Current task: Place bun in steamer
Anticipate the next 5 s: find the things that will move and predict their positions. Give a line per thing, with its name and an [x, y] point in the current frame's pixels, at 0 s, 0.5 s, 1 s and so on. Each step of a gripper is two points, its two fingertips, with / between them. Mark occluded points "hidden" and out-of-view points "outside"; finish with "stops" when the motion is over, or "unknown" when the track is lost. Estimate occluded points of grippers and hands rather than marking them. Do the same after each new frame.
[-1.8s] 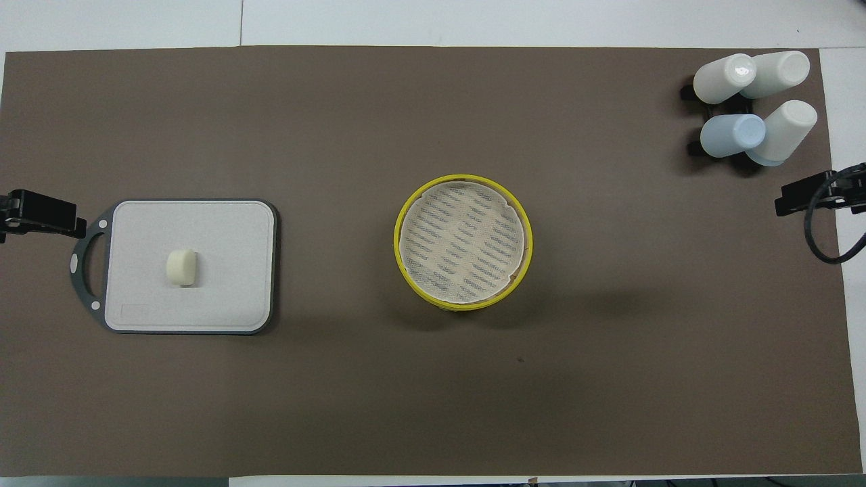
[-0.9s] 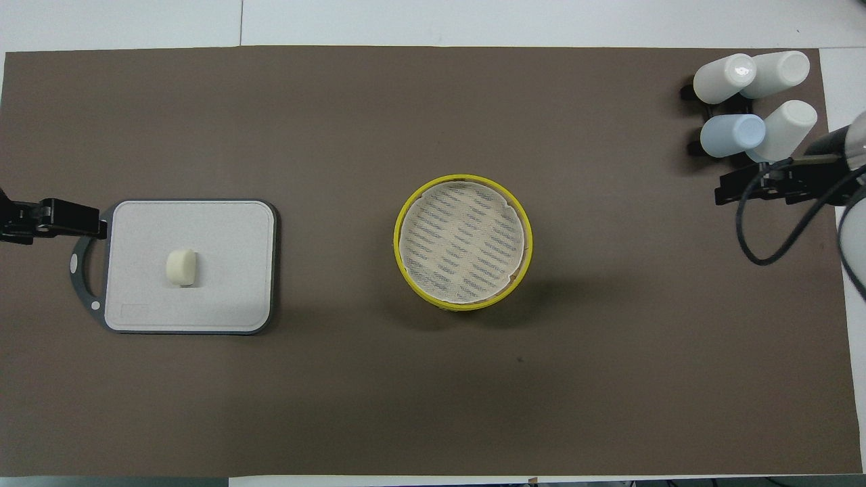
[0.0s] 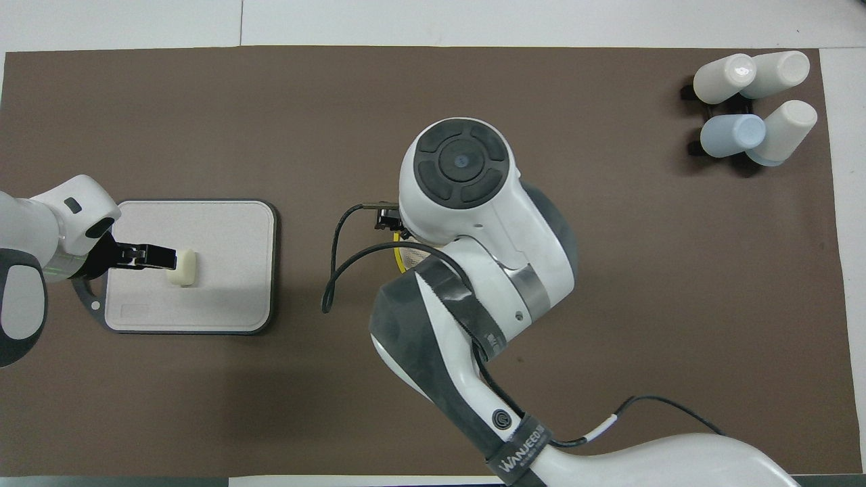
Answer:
small white bun: [181, 268] [181, 268] [181, 268] [181, 268] [181, 268] [180, 268] [179, 268] [214, 237] [306, 213] hidden hidden
yellow-rimmed woven steamer lid: [463, 241] [463, 241] [463, 241] [463, 241] [463, 241] [497, 224] [568, 187] [658, 161] [661, 159] [668, 155] [675, 152]
robot's left gripper: [169, 260]/[115, 260] [192, 268]/[142, 266] [196, 267]/[148, 265] [197, 266]/[149, 265] [200, 264]/[154, 262] [198, 263]/[168, 262] [189, 263]/[172, 262] [205, 225]/[186, 227] [345, 197]/[325, 202] [434, 223]/[415, 225] [464, 245]/[446, 247]
robot's right gripper: [459, 231]/[400, 226] [422, 246]/[366, 243] [416, 253]/[362, 251] [421, 253]/[369, 251] [405, 255]/[386, 254] [401, 245]/[396, 245] [532, 177]/[526, 177] [592, 163]/[586, 164] [594, 163]/[588, 163] [598, 162]/[592, 162] [609, 159]/[603, 160]

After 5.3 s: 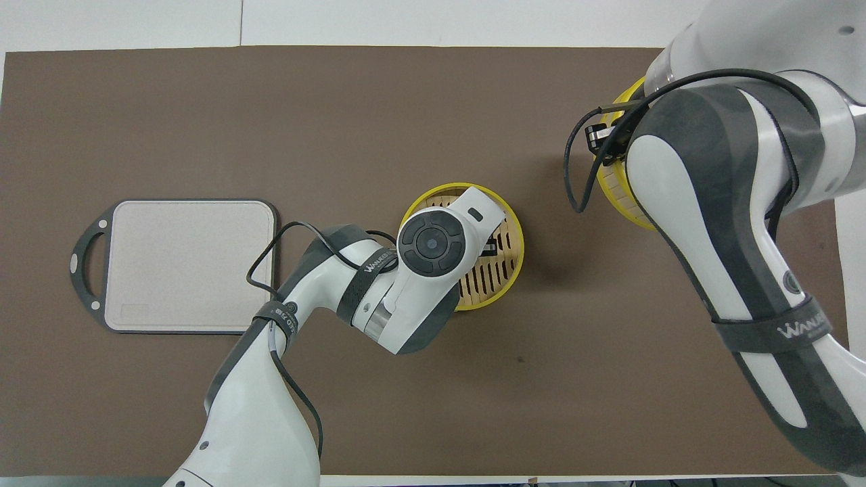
yellow-rimmed woven steamer lid: [675, 152] [676, 152] [665, 154] [596, 185] [501, 235] [488, 233] [477, 234] [468, 234] stops
robot's left gripper: [472, 245]/[441, 248] [471, 239]/[420, 247] [341, 209]/[281, 225] [168, 207]/[106, 224] [110, 221]/[46, 233] [99, 232]/[28, 241] [94, 227]/[20, 233] [102, 228]/[26, 231] [102, 219]/[29, 224] stops
robot's right gripper: [611, 158]/[605, 159] [612, 158]/[606, 159] [596, 161]/[590, 162] [458, 209]/[452, 208] [428, 225]/[423, 224] [413, 227]/[407, 227] [405, 227]/[400, 226] [399, 228]/[394, 227] [397, 230]/[391, 230] stops

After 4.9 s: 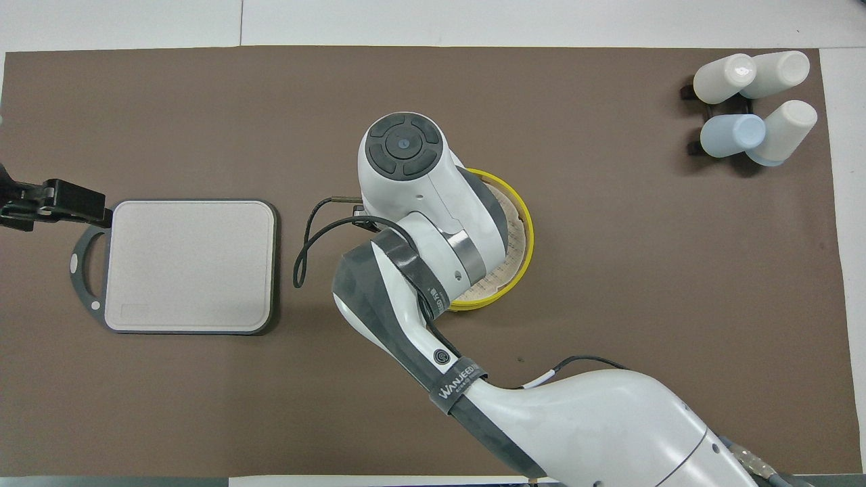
robot's right gripper: [398, 234]/[392, 234] [396, 242]/[391, 241] [398, 239]/[393, 238] [401, 238]/[388, 236] [470, 210]/[415, 207] [690, 180]/[623, 180] [753, 218]/[688, 217] [793, 213]/[726, 215] [802, 213]/[734, 214] [804, 218]/[737, 222] [815, 216]/[746, 224]

